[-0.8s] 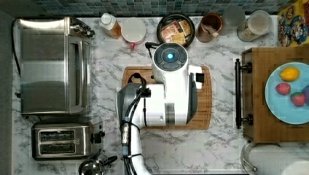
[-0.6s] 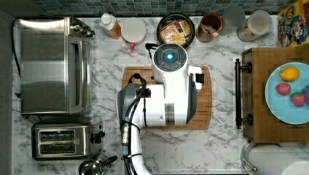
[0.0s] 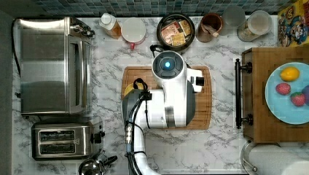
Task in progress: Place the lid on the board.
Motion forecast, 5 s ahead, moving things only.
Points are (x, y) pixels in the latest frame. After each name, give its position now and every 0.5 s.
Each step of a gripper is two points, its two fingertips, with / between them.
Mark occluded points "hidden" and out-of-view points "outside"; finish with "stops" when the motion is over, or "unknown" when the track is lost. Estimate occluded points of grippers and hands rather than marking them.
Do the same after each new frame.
gripper: (178, 93)/(175, 90) (189, 98)/(187, 95) (194, 103)/(192, 99) (199, 102)/(197, 98) (200, 102)/(198, 98) (201, 104)/(200, 100) (203, 102)/(198, 92) (202, 103)/(193, 85) (196, 101)/(186, 83) (198, 100)/(189, 82) (197, 99)/(188, 81)

